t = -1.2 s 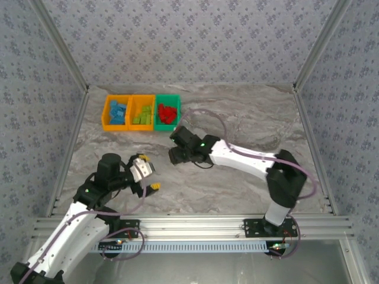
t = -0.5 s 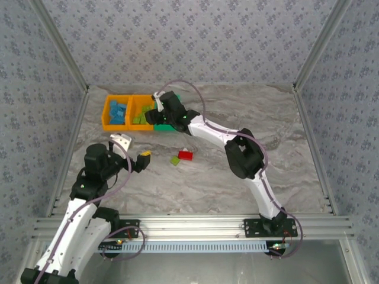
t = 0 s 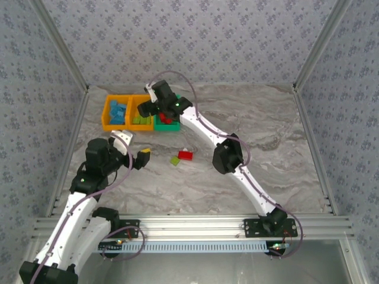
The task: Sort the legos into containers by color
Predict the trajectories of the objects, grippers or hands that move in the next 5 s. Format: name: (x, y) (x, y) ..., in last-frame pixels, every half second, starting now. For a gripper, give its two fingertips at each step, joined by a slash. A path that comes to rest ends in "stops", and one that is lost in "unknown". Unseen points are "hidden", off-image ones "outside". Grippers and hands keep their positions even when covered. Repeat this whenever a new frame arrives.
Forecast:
lime green lego brick: (175, 160) (175, 160) (175, 160) hidden hidden hidden hidden hidden hidden hidden (138, 106)
robot's left gripper: (129, 139)/(148, 149) (129, 141)/(148, 151) (141, 147)/(157, 155) (162, 157)/(176, 164) (169, 158)/(181, 165) (171, 159)/(177, 162) (159, 133)/(165, 135) (133, 101)/(143, 101) (146, 107)/(157, 109) (150, 149)/(163, 167) (151, 164)/(162, 182)
robot's right gripper: (141, 108)/(156, 102) (151, 115)/(166, 105) (180, 134)/(196, 121) (210, 155)/(228, 146) (214, 161)/(233, 157) (211, 157)/(230, 154) (209, 154)/(228, 153) (213, 157)/(231, 156) (201, 164)/(221, 164) (176, 152)/(196, 154) (178, 155)/(194, 156)

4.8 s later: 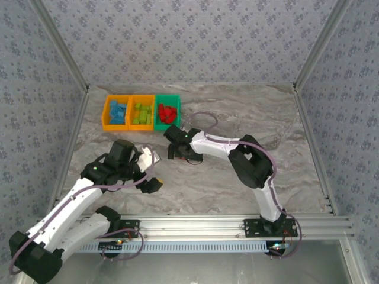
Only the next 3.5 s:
red lego brick: (185, 156) hidden hidden hidden (169, 120) stops
robot's left gripper: (151, 164)/(162, 182) (152, 163)/(162, 182) (149, 159)/(161, 178) (150, 160)/(162, 177) (144, 152)/(161, 165) (109, 149)/(131, 149) (105, 144)/(126, 142) (109, 138)/(128, 136)
robot's right gripper: (175, 154)/(195, 156) (181, 154)/(194, 156) (166, 123)/(178, 122) (162, 114)/(177, 111) (186, 121)/(206, 115) (250, 136)/(272, 137) (254, 140)/(275, 141) (254, 136)/(274, 137)

